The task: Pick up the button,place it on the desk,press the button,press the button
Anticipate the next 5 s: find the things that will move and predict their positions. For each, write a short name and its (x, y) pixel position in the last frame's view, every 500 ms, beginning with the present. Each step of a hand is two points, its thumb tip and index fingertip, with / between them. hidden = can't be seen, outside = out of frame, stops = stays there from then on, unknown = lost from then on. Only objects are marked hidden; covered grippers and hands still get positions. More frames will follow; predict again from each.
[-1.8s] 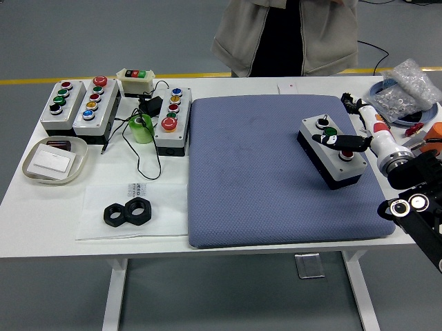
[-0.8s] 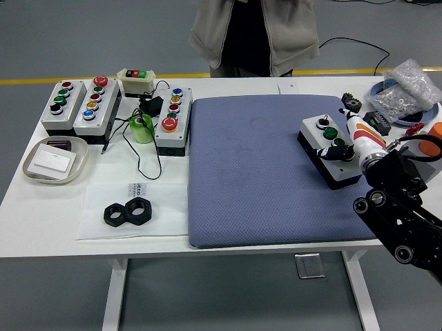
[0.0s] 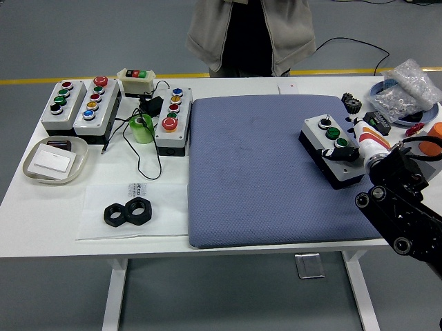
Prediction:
grey four-button control box: (334, 151) (336, 151) (337, 150) (336, 148) (320, 146) (309, 157) (309, 170) (311, 181) (311, 183) stops
white five-fingered robot hand: (317, 152)/(347, 120) (321, 158)/(345, 129) (324, 158)/(345, 128) (326, 157)/(343, 125) (314, 160)/(319, 122) (310, 172)/(301, 132) (315, 185)/(298, 146) (317, 195)/(298, 157) (316, 197)/(298, 160) (316, 199)/(297, 161) (323, 198)/(297, 158)

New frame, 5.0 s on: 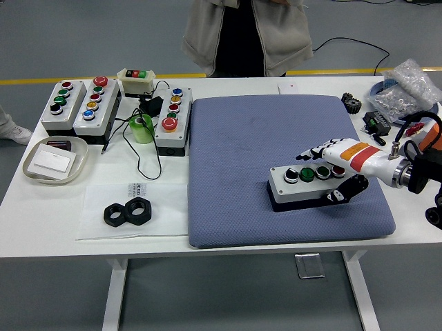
white five-fingered robot hand: (323, 198)/(297, 158) (327, 194)/(294, 147) (317, 170)/(300, 107) (340, 112)/(345, 67) (328, 166)/(310, 143) (311, 221)/(291, 201) (306, 222)/(290, 201) (307, 216)/(292, 198) (310, 212)/(292, 195) (331, 189)/(314, 171) (351, 168)/(335, 148)

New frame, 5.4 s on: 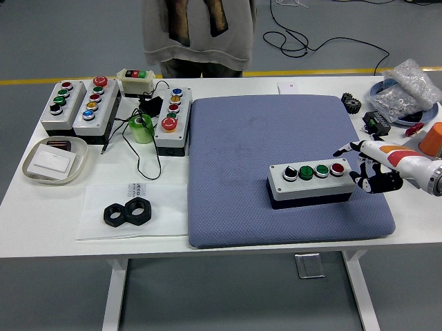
white five-fingered robot hand: (351, 174)/(334, 154) (352, 181)/(336, 165) (350, 185)/(336, 168) (350, 181)/(334, 165) (338, 179)/(321, 161) (335, 183)/(318, 166) (334, 190)/(319, 172) (334, 183)/(318, 166) (350, 150)/(337, 125) (385, 87)/(392, 56) outside
human hand: outside outside (340, 24)/(334, 35) (343, 21)/(342, 28) outside outside outside outside outside outside outside

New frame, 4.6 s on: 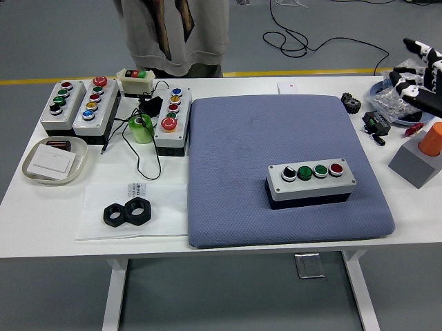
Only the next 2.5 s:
white five-fingered robot hand: (392, 74)/(405, 41) outside outside (437, 122)/(421, 107) (438, 124)/(419, 103) (439, 130)/(416, 101)

